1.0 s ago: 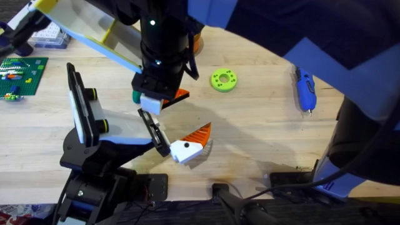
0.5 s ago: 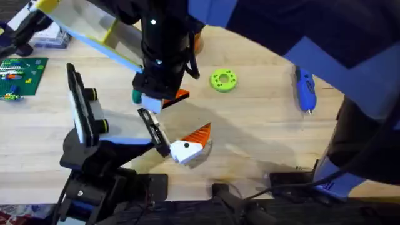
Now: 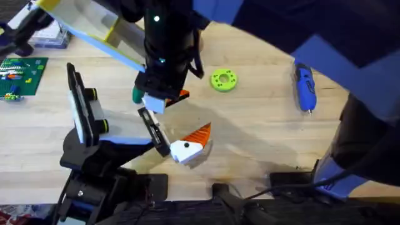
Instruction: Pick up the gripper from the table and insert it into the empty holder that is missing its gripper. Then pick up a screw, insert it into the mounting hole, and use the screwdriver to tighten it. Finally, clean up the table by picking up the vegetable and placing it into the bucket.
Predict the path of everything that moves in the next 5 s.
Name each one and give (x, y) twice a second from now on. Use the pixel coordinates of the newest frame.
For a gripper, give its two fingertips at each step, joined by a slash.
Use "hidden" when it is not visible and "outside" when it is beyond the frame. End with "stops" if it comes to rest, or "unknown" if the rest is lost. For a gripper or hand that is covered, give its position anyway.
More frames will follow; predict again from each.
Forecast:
robot's right gripper: (163, 103)/(167, 92) (161, 93)/(166, 80) (164, 93)/(167, 83) (163, 113)/(178, 70) (157, 110)/(174, 68) (153, 104)/(175, 70) (158, 101)/(184, 75) (157, 102)/(177, 81) (157, 103)/(172, 88) (159, 102)/(168, 92) (163, 99)/(165, 95)

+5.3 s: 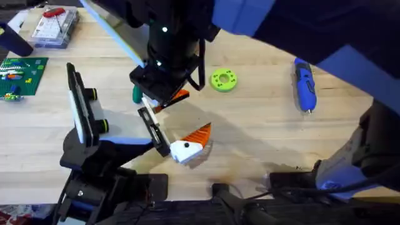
robot's right gripper: (164, 97)/(164, 97) (163, 96)/(163, 96) (159, 93)/(159, 93) (160, 94)/(160, 94) (160, 95)/(160, 95) (161, 95)/(161, 95) (159, 95)/(159, 95) (159, 96)/(159, 95) (150, 103)/(176, 74) (172, 87)/(202, 51) (197, 97)/(225, 65)

